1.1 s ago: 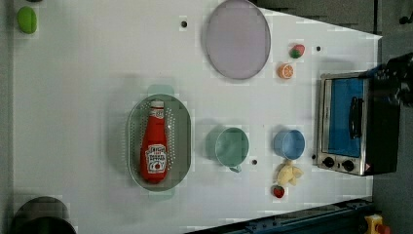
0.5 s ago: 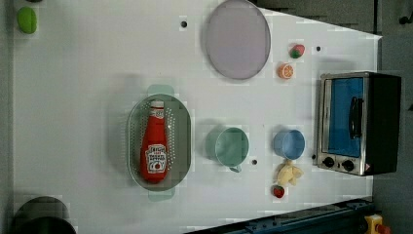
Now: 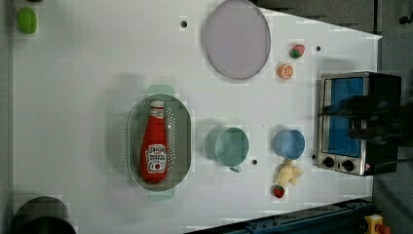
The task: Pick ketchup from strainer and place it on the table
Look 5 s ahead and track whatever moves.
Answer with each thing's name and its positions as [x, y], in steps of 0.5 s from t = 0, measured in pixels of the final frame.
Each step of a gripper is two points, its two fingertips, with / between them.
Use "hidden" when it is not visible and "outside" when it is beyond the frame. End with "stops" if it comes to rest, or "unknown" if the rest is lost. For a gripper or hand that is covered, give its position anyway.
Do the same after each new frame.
red ketchup bottle: [154, 146] [154, 146] [154, 146] [154, 145] [155, 144] [155, 142] [160, 144] [174, 151] [209, 130] [253, 97] [309, 80]
black robot gripper: [320, 111]/[351, 134] [232, 150]/[264, 163] [174, 169]/[207, 180] [156, 167]/[185, 175] [151, 164]/[177, 169] [146, 160]/[170, 163] [148, 161]/[169, 162] [160, 168]/[180, 171] [195, 147]/[215, 152] [242, 111]/[262, 119] [297, 91]/[319, 103]

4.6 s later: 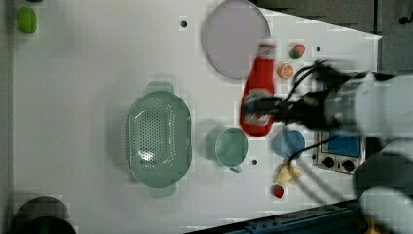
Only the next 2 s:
red ketchup bottle: [259, 93] [316, 78] [325, 95] [303, 106] [279, 112]
black robot gripper: [247, 107]/[267, 115] [304, 88]/[326, 101] [313, 101]/[335, 114] [293, 111]/[312, 123] [276, 116]/[295, 129]

